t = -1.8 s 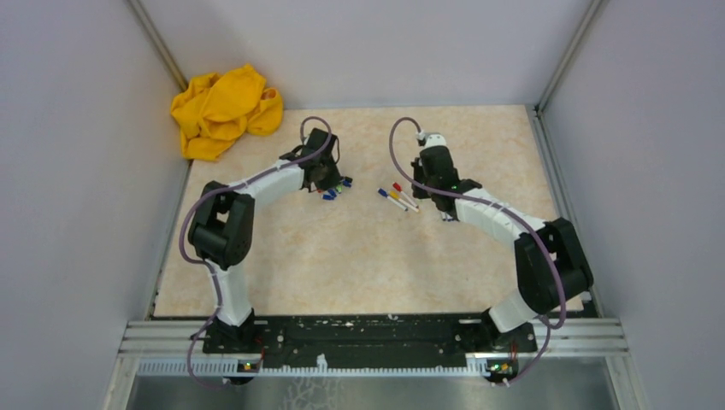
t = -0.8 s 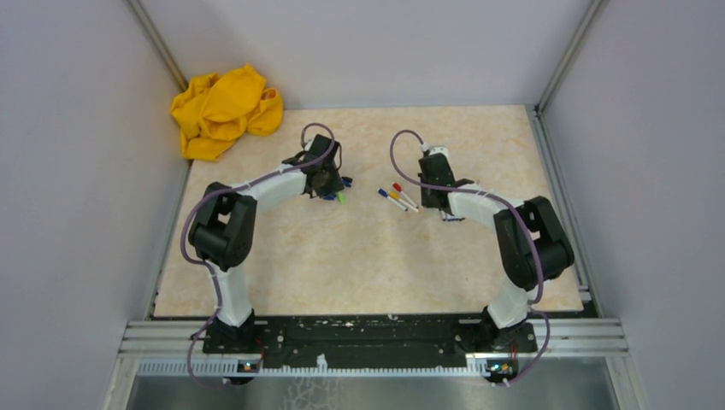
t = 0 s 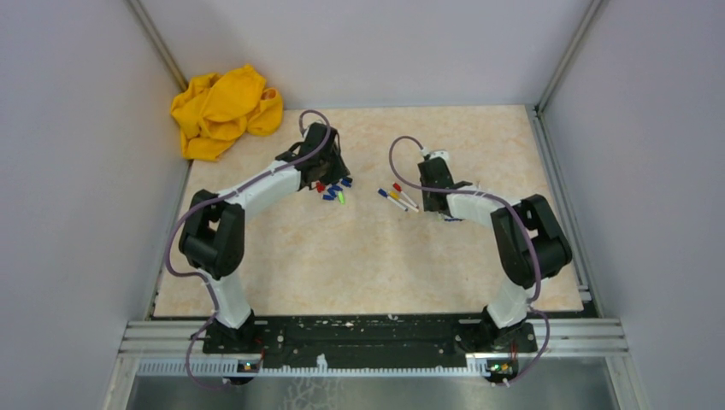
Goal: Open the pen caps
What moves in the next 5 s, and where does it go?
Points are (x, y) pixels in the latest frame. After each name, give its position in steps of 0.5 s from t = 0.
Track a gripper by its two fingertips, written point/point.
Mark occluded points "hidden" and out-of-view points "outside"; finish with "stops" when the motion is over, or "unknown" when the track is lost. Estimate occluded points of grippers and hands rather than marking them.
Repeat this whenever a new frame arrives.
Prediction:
robot's left gripper: (340, 176)/(348, 173) (341, 173)/(350, 168) (342, 170)/(353, 164) (342, 171)/(355, 165) (342, 173)/(356, 166) (344, 173)/(357, 167) (344, 174)/(357, 167) (344, 175)/(357, 169) (345, 174)/(358, 168) (370, 179)/(381, 172) (381, 181)/(390, 174)
robot's right gripper: (432, 203)/(441, 202) (417, 189)/(430, 186) (402, 191)/(415, 187) (402, 198)/(414, 194) (402, 197)/(414, 193) (404, 189)/(412, 186) (405, 194)/(413, 192) (406, 196)/(414, 194) (410, 196)/(410, 195) (405, 188)/(405, 188) (392, 189)/(392, 189)

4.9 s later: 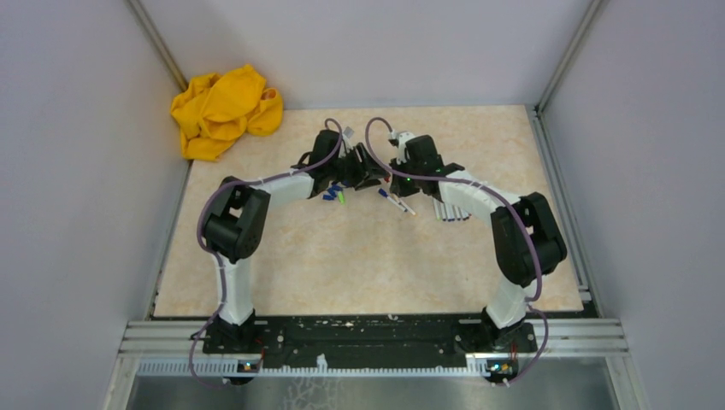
white pen with red tip: (395, 193) (392, 193) (390, 193) (388, 193) (387, 192) (386, 188) (395, 188) (405, 207) (416, 207) (426, 205) (428, 206)
red pen cap: (389, 178) (385, 178) (384, 178) (383, 179) (381, 176) (378, 173) (383, 157) (333, 141) (326, 169) (321, 199) (321, 201)
robot's left gripper: (381, 182)/(389, 175) (383, 179)/(389, 173) (386, 175)/(388, 173) (385, 179)/(386, 177) (385, 175)/(387, 173) (378, 169)/(380, 167) (378, 157)/(380, 155) (325, 134)/(328, 132) (324, 189)/(327, 187) (315, 196)/(321, 193) (314, 195)/(324, 190)
robot's right gripper: (393, 189)/(393, 189) (388, 189)/(388, 189) (388, 188)/(389, 188) (386, 189)/(389, 188) (383, 187)/(387, 186) (383, 185)/(383, 185) (386, 174)/(387, 174) (398, 209)/(399, 208) (419, 197)/(420, 197) (428, 203)/(428, 203) (430, 204)/(433, 204)

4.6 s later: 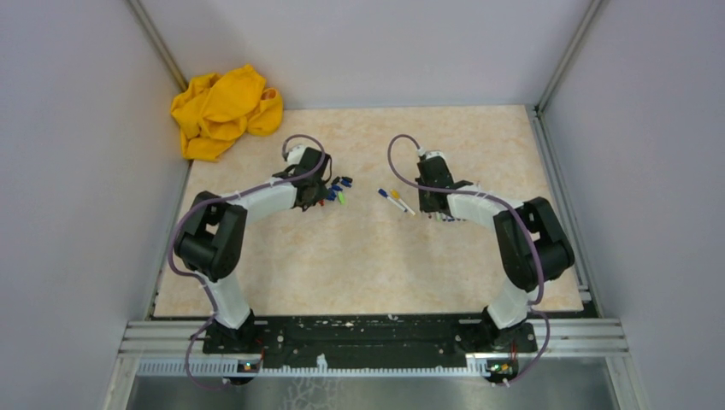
white pen with yellow tip: (406, 205) (406, 205) (406, 205) (406, 205) (406, 205) (406, 205) (406, 205) (406, 204) (401, 202) (393, 198) (386, 196)
yellow pen cap: (395, 195) (395, 195) (395, 195) (395, 195) (395, 195) (395, 195) (395, 195) hidden hidden hidden (380, 182)
robot's left gripper: (315, 196)/(322, 193) (314, 194)/(324, 189) (317, 189)/(327, 183) (320, 185)/(333, 177) (322, 185)/(335, 177) (322, 184)/(335, 175) (322, 184)/(335, 176) (326, 184)/(339, 177) (348, 183)/(360, 175) (370, 183)/(379, 174) (375, 184)/(383, 175)
robot's right gripper: (428, 204)/(429, 204) (430, 205)/(434, 204) (429, 204)/(438, 202) (413, 195)/(424, 192) (403, 199)/(414, 196) (403, 203)/(413, 200) (403, 204)/(412, 200) (407, 203)/(408, 203) (401, 198)/(402, 197) (389, 194)/(390, 193) (383, 193)/(384, 193)

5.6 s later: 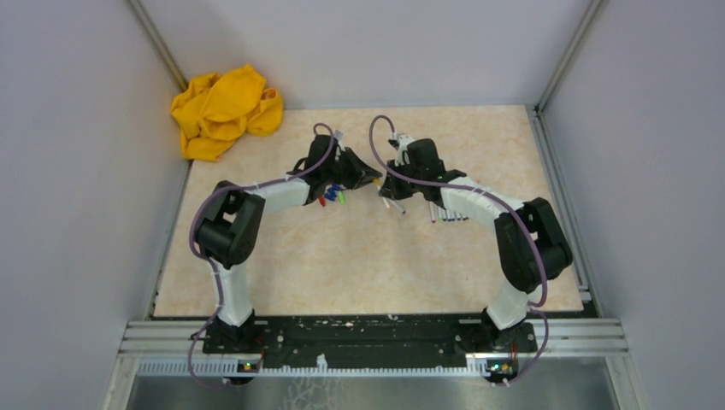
white pen with yellow tip: (384, 196) (385, 196) (384, 195) (394, 216) (406, 210) (418, 208) (423, 209) stops
yellow pen cap: (377, 182) (378, 182) (377, 181) (345, 149) (324, 177) (319, 198) stops
robot's left gripper: (380, 176)/(381, 176) (381, 177)/(382, 177) (380, 174)/(381, 173) (340, 136)/(341, 135) (325, 184)/(326, 183) (316, 193)/(319, 191) (313, 197)/(321, 191) (314, 194)/(322, 187) (317, 191)/(328, 182) (324, 188)/(335, 178) (325, 186)/(336, 176)
robot's right gripper: (381, 192)/(382, 192) (378, 191)/(382, 190) (378, 191)/(379, 191) (390, 219)/(391, 219) (404, 205)/(405, 205) (418, 207)/(419, 207) (423, 204)/(426, 204) (425, 204)/(432, 203) (407, 198)/(417, 195) (391, 206)/(401, 201) (392, 205)/(395, 203)

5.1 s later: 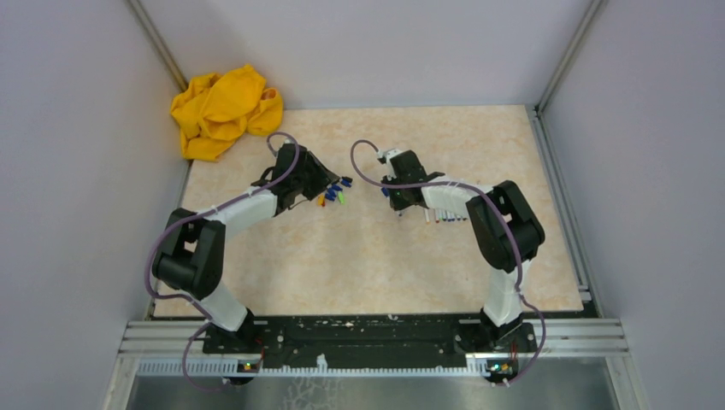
white pen with blue tip: (394, 205) (388, 204) (381, 204) (375, 203) (374, 200) (376, 198) (379, 200) (383, 199) (388, 199) (399, 209) (412, 208)
blue pen cap: (385, 191) (379, 190) (373, 189) (367, 188) (367, 184) (369, 183) (372, 184) (369, 176) (359, 165) (322, 168) (311, 195)
robot's left gripper: (326, 186)/(336, 176) (342, 185)/(351, 176) (359, 189)/(368, 181) (363, 188)/(371, 181) (368, 183)/(370, 182) (370, 180)/(370, 180) (372, 182)/(373, 181) (369, 182)/(370, 181) (344, 151)/(345, 150) (316, 164)/(318, 163) (306, 193)/(308, 192)
robot's right gripper: (393, 204)/(394, 204) (390, 209)/(390, 209) (377, 202)/(378, 202) (373, 201)/(373, 201) (371, 199)/(372, 199) (372, 197)/(374, 196) (371, 198)/(374, 197) (372, 200)/(373, 199) (383, 204)/(384, 204) (393, 207)/(394, 207) (411, 207)/(412, 207)

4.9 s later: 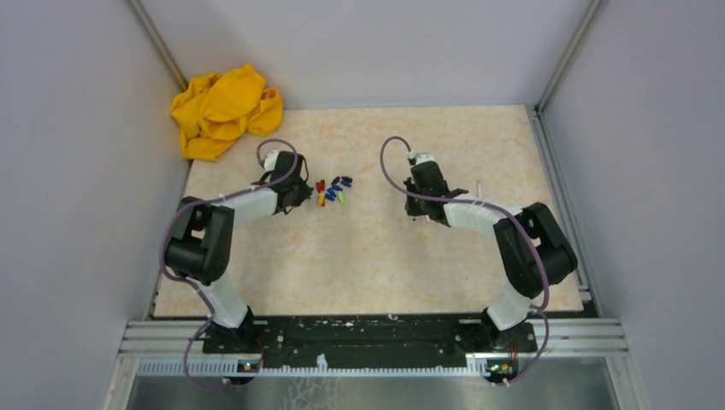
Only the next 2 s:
robot's left gripper: (306, 193)/(307, 192) (309, 196)/(314, 192) (310, 198)/(317, 192) (311, 197)/(319, 189) (300, 180)/(322, 162)
robot's right gripper: (409, 206)/(410, 206) (420, 208)/(421, 208) (421, 206)/(424, 206) (419, 205)/(427, 205) (411, 182)/(428, 180)

